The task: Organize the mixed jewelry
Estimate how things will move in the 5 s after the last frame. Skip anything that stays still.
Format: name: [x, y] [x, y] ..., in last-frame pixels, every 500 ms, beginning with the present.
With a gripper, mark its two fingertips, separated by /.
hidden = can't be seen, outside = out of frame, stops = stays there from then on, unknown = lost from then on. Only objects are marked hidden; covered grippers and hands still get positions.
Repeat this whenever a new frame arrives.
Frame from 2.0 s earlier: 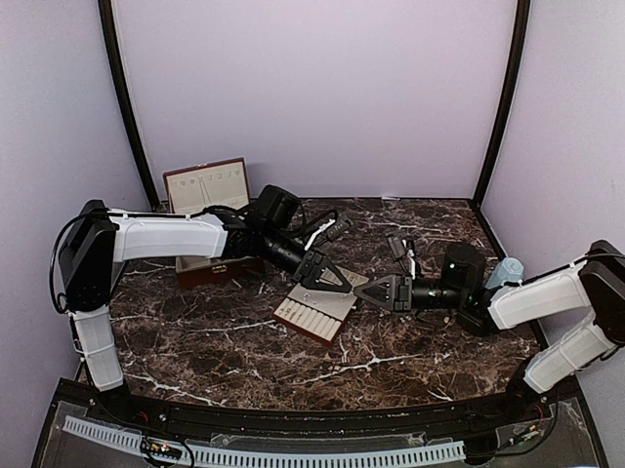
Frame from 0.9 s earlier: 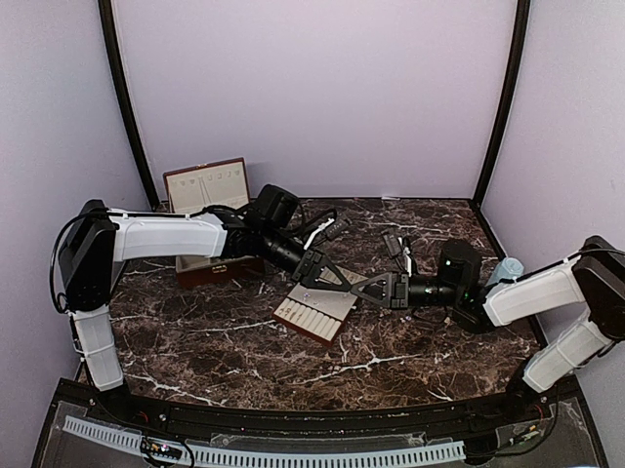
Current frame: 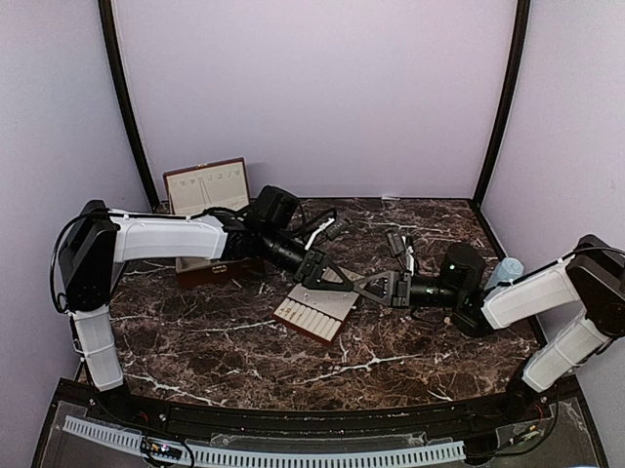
robot's left gripper: [348, 285]/[350, 288] [341, 273]/[346, 280] [344, 264]/[346, 269] [352, 269]/[354, 273] [356, 280]/[357, 284] stops
robot's right gripper: [352, 287]/[352, 287] [362, 280]/[362, 280] stops

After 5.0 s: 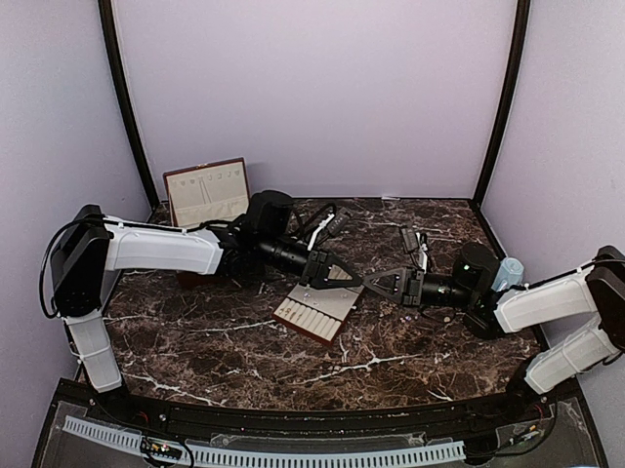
robot's left gripper: [360, 282]/[360, 283] [353, 283]/[354, 284] [330, 294]/[332, 294] [327, 298]/[329, 302] [344, 308]/[345, 314] [356, 297]/[356, 304] [356, 297]/[357, 304] [356, 299]/[357, 307] [355, 300]/[356, 307] [354, 301]/[354, 308] [353, 294]/[355, 314]
robot's right gripper: [363, 280]/[363, 280] [374, 274]/[374, 274] [372, 280]/[376, 280] [359, 289]/[364, 289] [365, 301]/[368, 303] [362, 302]/[362, 303] [360, 301]/[360, 302] [359, 297]/[359, 298] [358, 299]/[359, 300] stops

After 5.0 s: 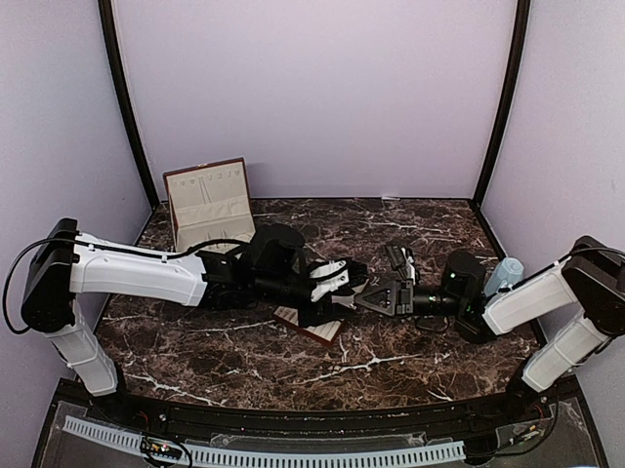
robot's left gripper: [353, 294]/[355, 314] [329, 283]/[340, 313] [340, 272]/[349, 280] [356, 273]/[361, 276] [357, 269]/[362, 270] [361, 268]/[364, 268] [362, 265]/[364, 265] [362, 264]/[364, 263] [363, 263]/[364, 263] [361, 270]/[363, 270] [340, 276]/[342, 276]
robot's right gripper: [355, 300]/[355, 300] [361, 289]/[361, 290] [366, 274]/[366, 274] [367, 262]/[367, 262] [366, 259]/[366, 259] [365, 258]/[365, 258] [366, 257]/[366, 257] [366, 257]/[366, 257] [366, 257]/[366, 257] [365, 264]/[365, 264] [367, 269]/[369, 271]

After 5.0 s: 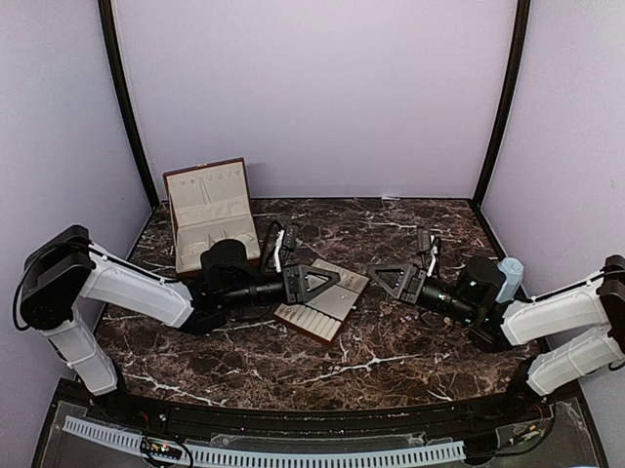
robot's left gripper: [335, 276]/[337, 276] [322, 281]/[325, 282] [321, 302]/[325, 303] [319, 302]/[323, 303] [317, 303]/[321, 304] stops
robot's right gripper: [368, 269]/[371, 271] [375, 282]/[381, 284] [382, 289]/[391, 290] [384, 291]/[393, 292] [384, 291]/[393, 292] [386, 293]/[396, 294] [387, 295]/[397, 295] [388, 295]/[397, 296] stops

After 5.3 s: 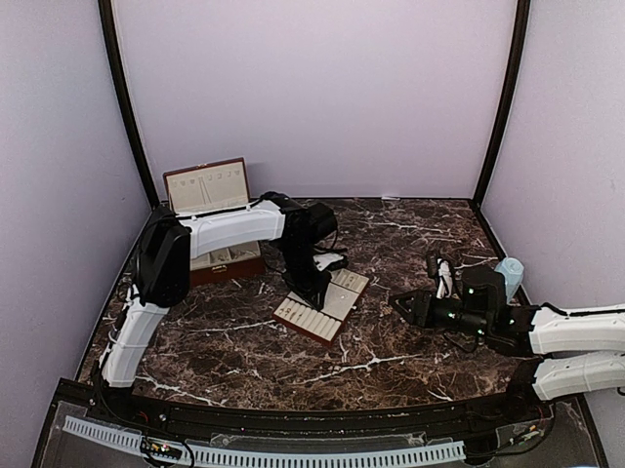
cream jewelry tray with brown rim: [321, 301] [321, 301] [321, 301] [321, 301] [321, 301] [321, 301] [321, 301] [321, 301] [312, 303] [299, 306] [287, 308]
robot's left gripper: [316, 307]/[320, 310] [316, 307]/[320, 310] [316, 307]/[320, 310] [315, 306]/[319, 309] [316, 305]/[319, 309] [316, 306]/[320, 309] [330, 303]/[334, 306] [320, 289]/[323, 292] [306, 287]/[310, 288] [303, 286]/[307, 288] [308, 294]/[311, 295]
robot's right gripper: [390, 299]/[400, 300] [390, 300]/[400, 300] [391, 300]/[400, 301] [391, 301]/[400, 302] [391, 302]/[401, 303] [388, 305]/[399, 305] [377, 281]/[391, 283] [356, 260]/[370, 261] [346, 276]/[359, 274] [328, 316]/[340, 312] [345, 302]/[358, 300]

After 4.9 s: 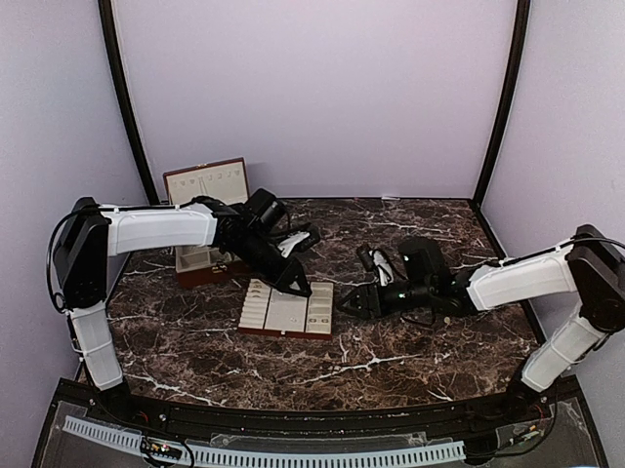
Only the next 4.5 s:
robot's left gripper: [306, 293]/[309, 295] [354, 309]/[357, 311] [365, 334]/[368, 337] [367, 325]/[374, 337] [350, 309]/[360, 327] [308, 255]/[321, 263] [300, 263]/[313, 270] stops
robot's right gripper: [339, 306]/[352, 303] [381, 294]/[394, 295] [391, 300]/[405, 303] [391, 305]/[404, 308] [393, 307]/[405, 308] [368, 323]/[378, 321] [360, 328]/[369, 325] [362, 334]/[372, 333] [357, 344]/[367, 344] [358, 341]/[369, 342]

